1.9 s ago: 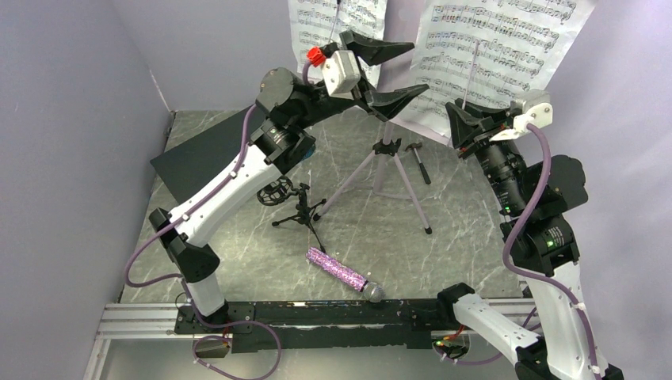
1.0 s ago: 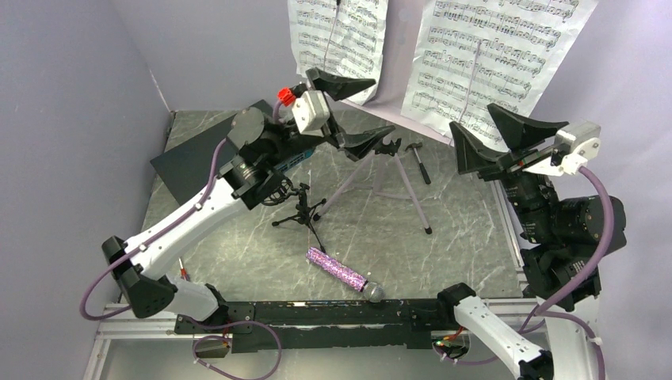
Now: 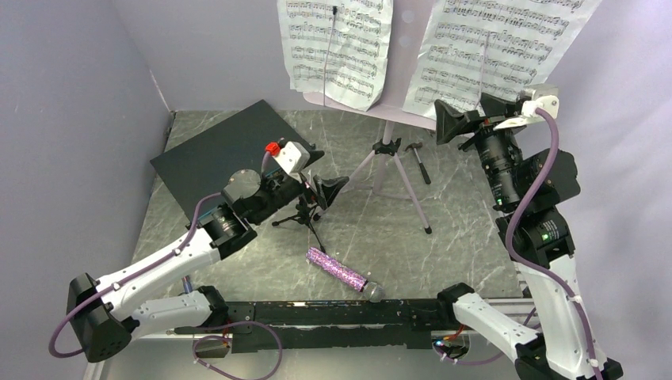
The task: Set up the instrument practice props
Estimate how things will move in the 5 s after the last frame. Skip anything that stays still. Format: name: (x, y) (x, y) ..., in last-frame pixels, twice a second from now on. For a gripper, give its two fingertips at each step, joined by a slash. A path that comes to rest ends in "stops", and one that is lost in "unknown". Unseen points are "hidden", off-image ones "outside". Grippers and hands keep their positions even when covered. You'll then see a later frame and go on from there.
robot's left gripper: (324, 153)/(348, 177) (315, 161)/(340, 181) (309, 169)/(334, 187) (309, 169)/(334, 187) (290, 166)/(316, 175) (264, 182)/(288, 178) (257, 208)/(275, 194) (263, 196)/(272, 183) (266, 195)/(270, 187) (257, 199)/(260, 194) (237, 203)/(253, 188)
robot's right gripper: (438, 99)/(480, 92) (448, 93)/(491, 90) (460, 123)/(502, 111) (412, 154)/(444, 129) (376, 185)/(396, 163) (362, 213)/(379, 195) (343, 237)/(358, 219) (337, 240)/(353, 221) (332, 244)/(348, 225) (328, 247)/(344, 226) (326, 256)/(342, 235)

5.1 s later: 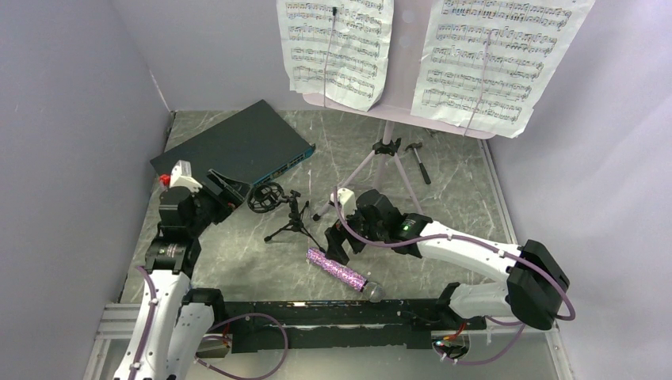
purple glitter microphone: (345, 275) (345, 275) (345, 275) (345, 275) (345, 275) (345, 275) hidden hidden hidden (353, 252) (335, 213)
robot's left gripper: (233, 200)/(250, 185) (232, 184)/(253, 176) (284, 179)/(302, 188) (337, 223)/(348, 248) (349, 251)/(346, 284) (363, 263)/(352, 290) (362, 277)/(352, 296) (365, 279)/(359, 290) (370, 280)/(365, 292) (366, 239)/(363, 253) (345, 200)/(344, 215)
robot's right gripper: (326, 256)/(342, 235) (330, 244)/(348, 225) (348, 220)/(365, 203) (370, 207)/(395, 195) (377, 205)/(404, 196) (379, 206)/(406, 198) (380, 207)/(407, 200) (377, 209)/(405, 201) stops

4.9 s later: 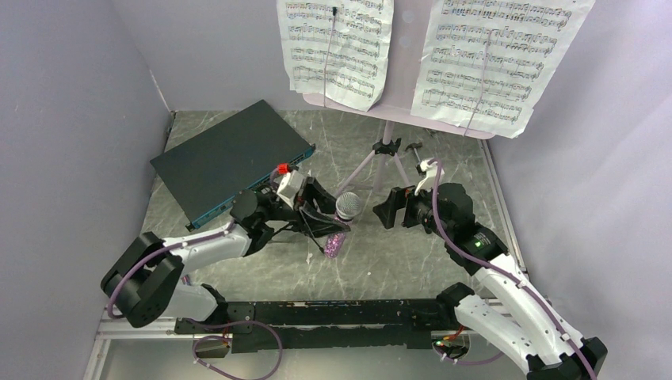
purple glitter microphone: (342, 222) (314, 189) (286, 166) (257, 143) (226, 147) (223, 158) (227, 159) (232, 158) (231, 157) (235, 156) (237, 169)
robot's left gripper: (353, 214)/(351, 227) (325, 178)/(330, 191) (293, 150)/(305, 159) (265, 131)/(276, 136) (212, 125)/(220, 125) (212, 142)/(220, 142) (216, 142)/(223, 141) (226, 141)/(233, 141) (223, 141)/(231, 141) (229, 140)/(237, 143) (234, 154)/(242, 157)

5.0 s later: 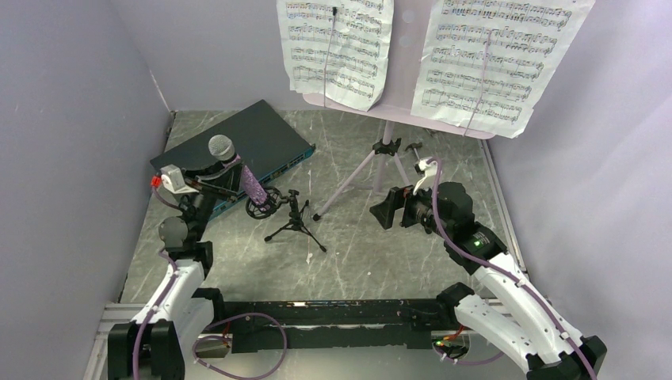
purple glitter microphone: (237, 169) (239, 170) (240, 174) (245, 177) (248, 180) (252, 191) (253, 194) (253, 194) (258, 198) stops
robot's left gripper: (234, 155)/(243, 159) (239, 156)/(248, 161) (238, 161)/(247, 166) (245, 167)/(254, 172) (247, 169)/(257, 174) (241, 169)/(261, 179) (235, 168)/(256, 176) (217, 154)/(241, 157) (234, 159)/(237, 159) (240, 164)/(242, 164) (230, 161)/(255, 164)

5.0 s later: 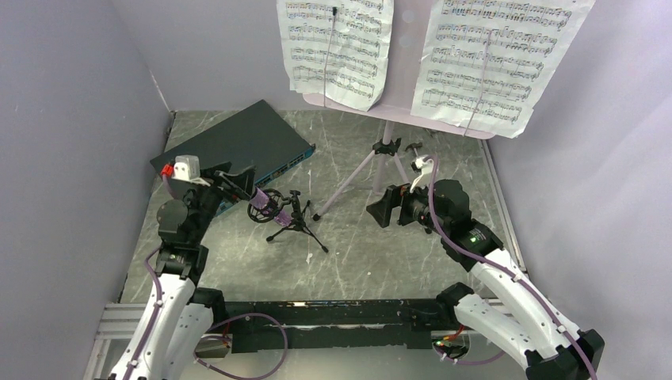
robot's left gripper: (230, 162)/(255, 165) (234, 156)/(258, 158) (218, 133)/(243, 134) (205, 131)/(227, 125) (185, 158)/(205, 142) (187, 196)/(210, 181) (202, 192)/(229, 186) (215, 192)/(242, 193) (218, 186)/(245, 189) stops
robot's right gripper: (368, 207)/(393, 198) (369, 202)/(394, 195) (393, 182)/(417, 181) (409, 168)/(435, 172) (436, 170)/(461, 185) (448, 190)/(472, 208) (447, 190)/(474, 203) (436, 188)/(464, 197) (431, 184)/(460, 191) stops

